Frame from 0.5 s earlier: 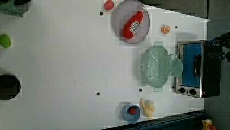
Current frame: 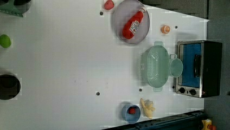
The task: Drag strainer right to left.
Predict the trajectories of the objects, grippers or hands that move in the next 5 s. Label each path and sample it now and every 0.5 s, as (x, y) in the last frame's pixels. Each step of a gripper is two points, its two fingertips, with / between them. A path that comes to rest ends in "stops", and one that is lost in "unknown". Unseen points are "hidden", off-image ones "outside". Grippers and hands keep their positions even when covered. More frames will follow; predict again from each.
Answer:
green oval strainer: (155, 66) (155, 66) (155, 66) (155, 66) (155, 67) (154, 67) (149, 67) (140, 70) (131, 72) (124, 72) (113, 71)
black two-finger gripper: outside outside outside (157, 63)/(160, 78) (148, 62)/(148, 77) (147, 61)/(146, 76) (142, 60)/(142, 76) (130, 64)/(131, 81) (122, 66)/(123, 83) (113, 66)/(115, 83) (101, 63)/(102, 82)

